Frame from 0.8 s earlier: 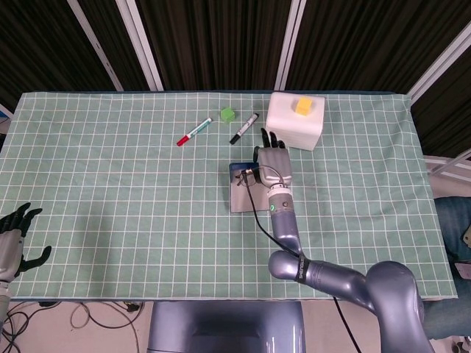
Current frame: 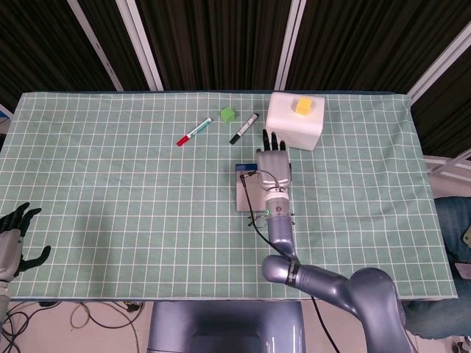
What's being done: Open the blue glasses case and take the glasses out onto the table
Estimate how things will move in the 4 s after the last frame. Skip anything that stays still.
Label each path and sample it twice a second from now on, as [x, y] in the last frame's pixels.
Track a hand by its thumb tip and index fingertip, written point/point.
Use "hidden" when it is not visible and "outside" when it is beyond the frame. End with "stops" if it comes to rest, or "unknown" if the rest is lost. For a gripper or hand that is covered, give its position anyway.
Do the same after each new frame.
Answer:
blue glasses case with grey flap: [263, 188] [274, 174] [295, 165] [325, 175] [336, 188] stops
right robot hand: [258, 150]/[264, 130] [275, 138]/[283, 117] [300, 129]/[308, 107] [330, 137]/[338, 116] [339, 144]/[347, 130] [334, 185]/[339, 143] [345, 203]/[350, 158] [367, 244]/[373, 199] [381, 265]/[387, 222]

